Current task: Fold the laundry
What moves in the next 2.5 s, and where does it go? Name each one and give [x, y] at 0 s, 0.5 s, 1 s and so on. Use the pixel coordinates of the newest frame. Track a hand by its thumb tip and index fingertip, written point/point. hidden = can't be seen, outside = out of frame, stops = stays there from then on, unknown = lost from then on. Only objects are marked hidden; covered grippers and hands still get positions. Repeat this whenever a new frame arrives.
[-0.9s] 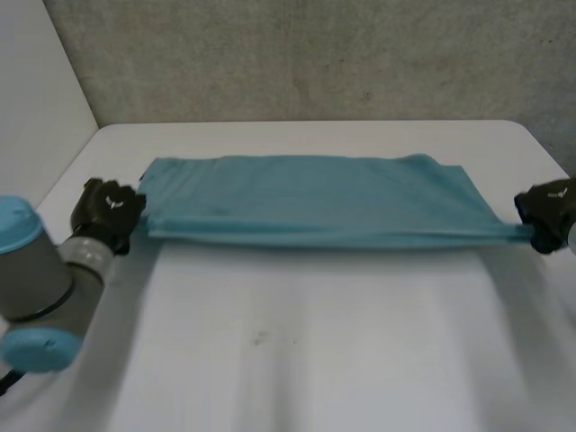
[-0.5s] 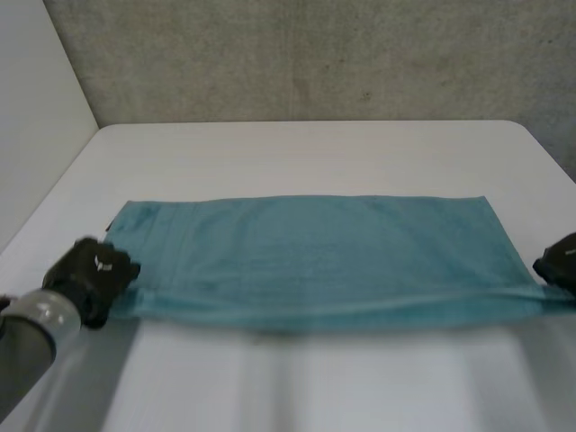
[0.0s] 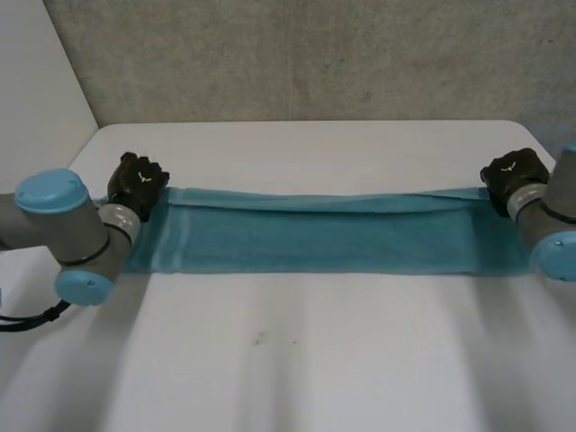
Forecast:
teal towel: [321, 232] [321, 232] [321, 232] [338, 235] [333, 241] [328, 247]
left robot hand: [162, 192]/[167, 176] [153, 171]/[166, 123] [155, 236]/[166, 151] [153, 244]/[166, 161] [155, 239]/[168, 155] [157, 235]/[171, 149]
right robot hand: [495, 200]/[484, 178] [517, 150]/[518, 74] [516, 272]/[498, 220] [563, 247]/[558, 228] [450, 245]/[430, 202] [336, 242]/[301, 177]

